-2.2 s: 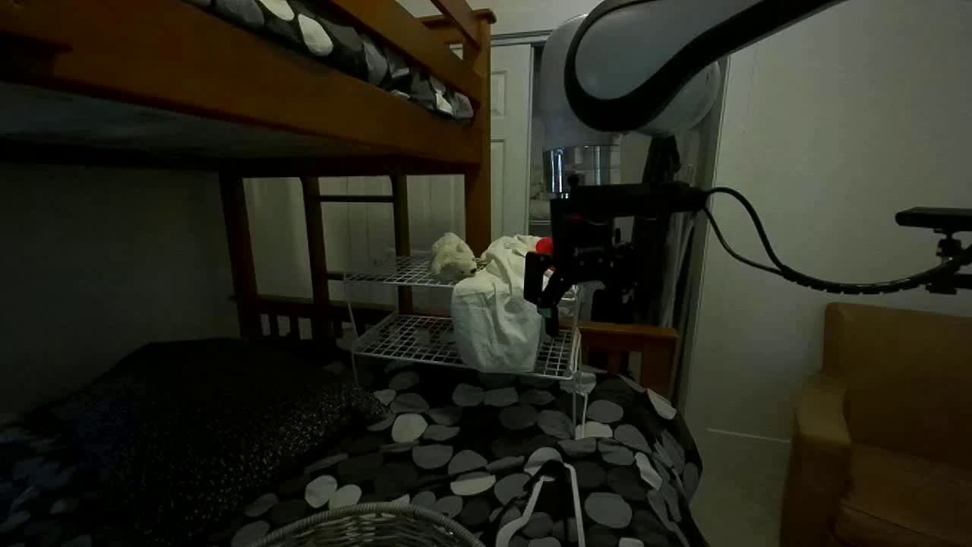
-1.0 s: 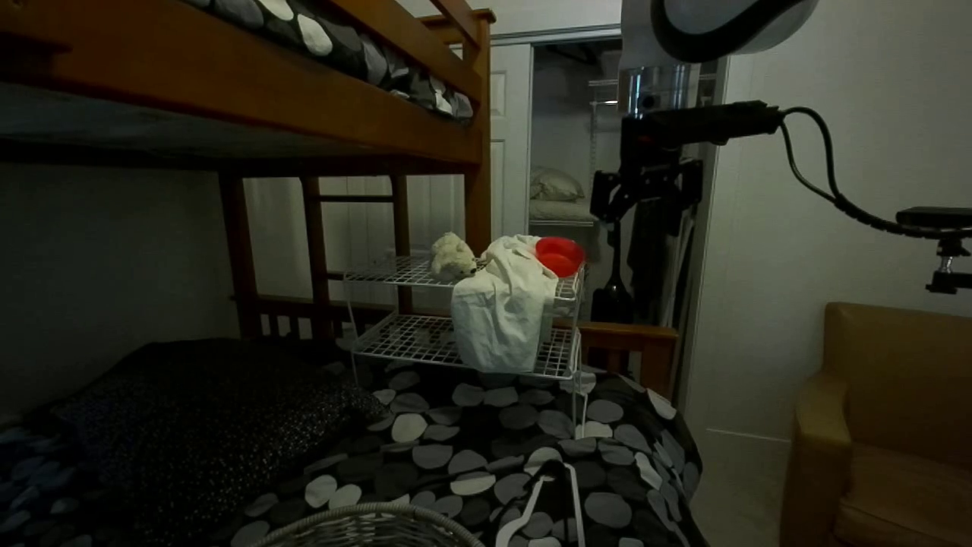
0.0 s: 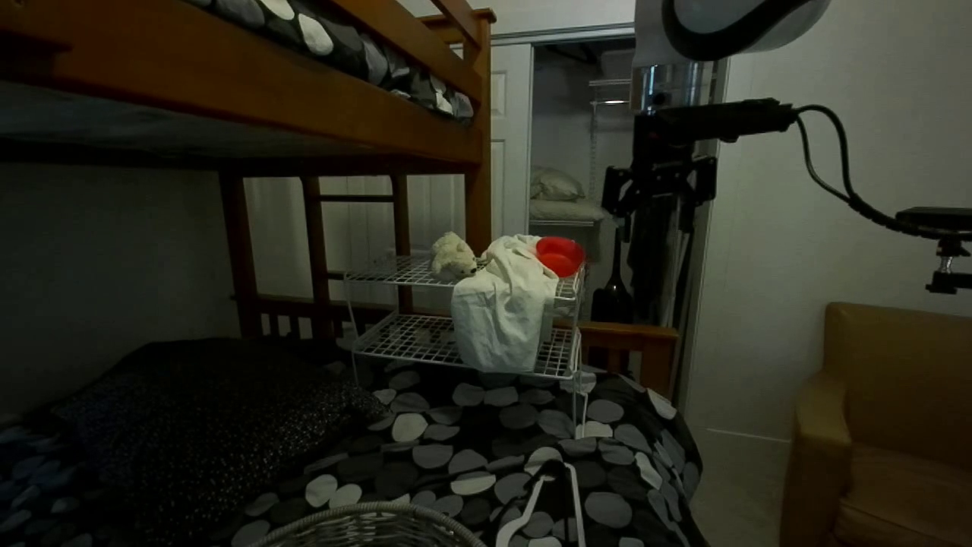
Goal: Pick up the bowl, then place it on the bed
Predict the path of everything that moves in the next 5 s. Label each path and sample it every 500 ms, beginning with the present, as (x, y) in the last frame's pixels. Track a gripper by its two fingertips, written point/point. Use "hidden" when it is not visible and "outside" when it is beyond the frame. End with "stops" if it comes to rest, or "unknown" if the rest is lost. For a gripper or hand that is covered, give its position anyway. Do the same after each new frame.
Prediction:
gripper: (681, 234)/(625, 242) (793, 209)/(729, 215) (795, 209)/(730, 214) (775, 201)/(715, 205) (750, 183)/(703, 187) (749, 182)/(701, 186) (735, 183)/(689, 188) (687, 191)/(657, 200) (681, 187)/(661, 199) (676, 186)/(657, 197) (641, 224)/(620, 232)

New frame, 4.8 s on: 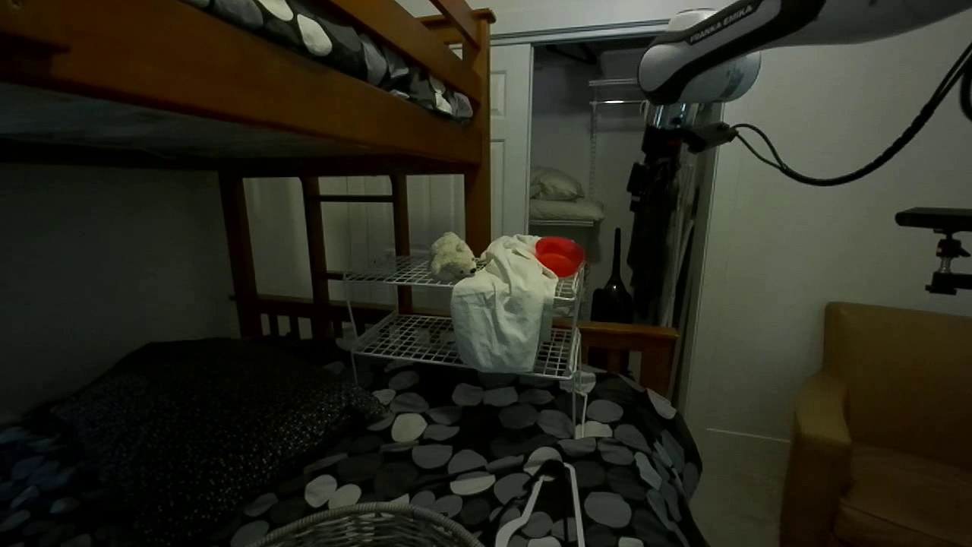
red bowl: (559, 257) (559, 257) (559, 257) (559, 257) (559, 257) (559, 257) (557, 260) (560, 228) (494, 250) (462, 278) (437, 307)
gripper: (657, 201)/(636, 211) (604, 246)/(584, 250) (562, 226)/(543, 229) (564, 234)/(546, 240) (571, 240)/(555, 250) (569, 250)/(563, 254) (570, 248)/(569, 248) (572, 217)/(571, 218) (501, 236)/(501, 236) (472, 264)/(471, 264) (448, 266)/(447, 266)

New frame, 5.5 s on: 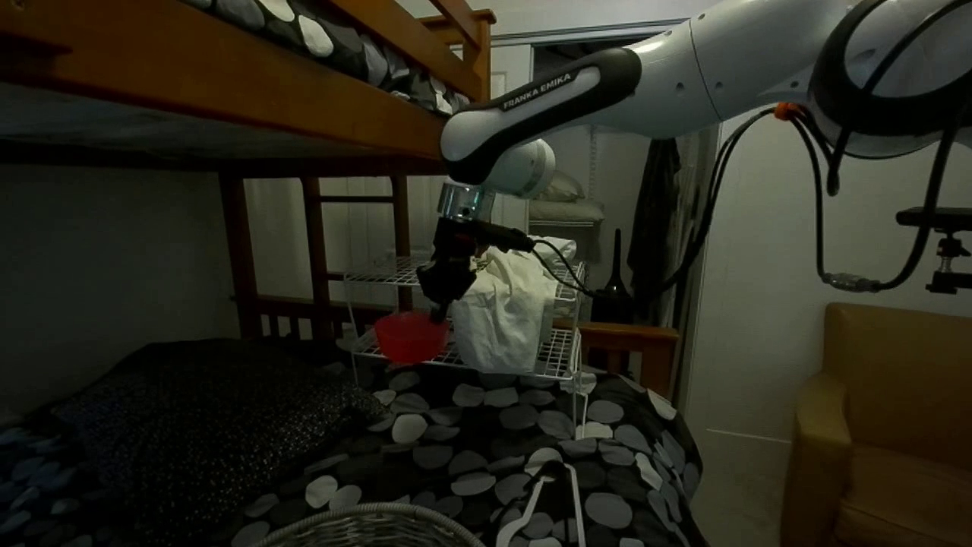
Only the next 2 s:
red bowl: (410, 337) (406, 374) (404, 415) (413, 483) (407, 505)
gripper: (435, 320)/(434, 320) (435, 322)/(434, 322) (428, 397)/(427, 397) (440, 469)/(439, 469) (440, 461)/(426, 470)

